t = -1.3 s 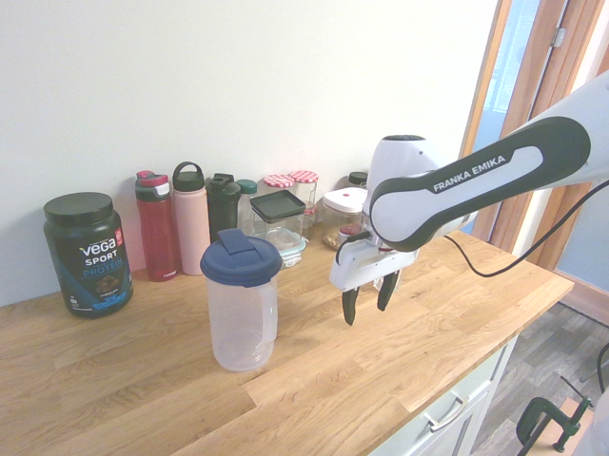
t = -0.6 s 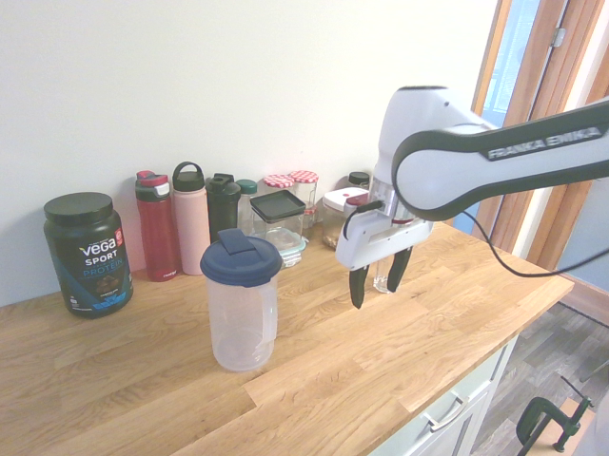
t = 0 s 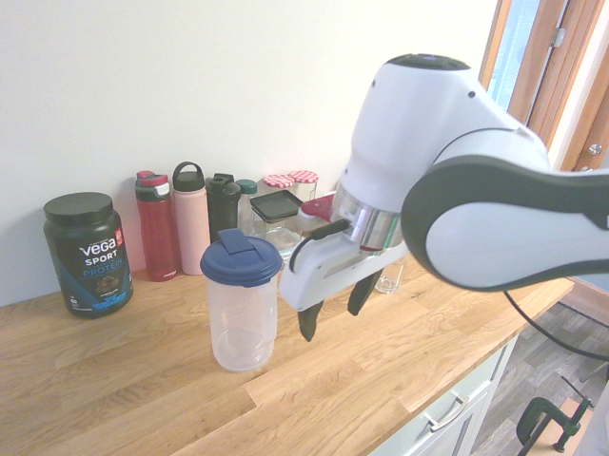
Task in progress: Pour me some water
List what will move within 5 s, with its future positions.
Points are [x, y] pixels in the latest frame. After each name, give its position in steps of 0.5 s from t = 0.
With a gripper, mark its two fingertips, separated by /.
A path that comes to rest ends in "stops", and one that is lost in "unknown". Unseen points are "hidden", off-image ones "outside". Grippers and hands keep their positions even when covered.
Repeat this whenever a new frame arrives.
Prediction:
clear plastic pitcher with blue lid: [242, 300] [242, 300] [241, 302] [240, 303] [233, 300] [307, 279] [381, 258] [453, 264] [470, 253] [471, 226] [466, 213]
robot gripper: [309, 341]/[353, 315] [252, 339]/[301, 317] [242, 332]/[281, 314] [244, 325]/[272, 310] [249, 320]/[266, 308] [333, 288]/[341, 280] [417, 256]/[415, 252] [488, 258]/[485, 253] [504, 244]/[500, 240] [501, 212]/[496, 209] [493, 195]/[489, 192]

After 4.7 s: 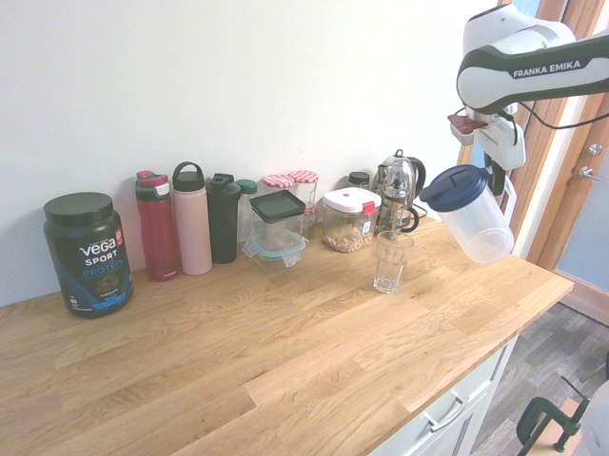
clear plastic pitcher with blue lid: [470, 213] [463, 212] [457, 212] [462, 209] [470, 221] [463, 234] [430, 245] [385, 257] [341, 270] [296, 283] [252, 297]
robot gripper: [499, 196]/[494, 193] [489, 194]/[484, 192] [479, 193]/[474, 190] [487, 191]/[482, 188] [499, 210]/[495, 206] [492, 230]/[489, 226] [459, 249]/[457, 244] [415, 269]/[414, 262] [368, 284]/[372, 275] [320, 298]/[331, 287] [272, 313]/[289, 299]

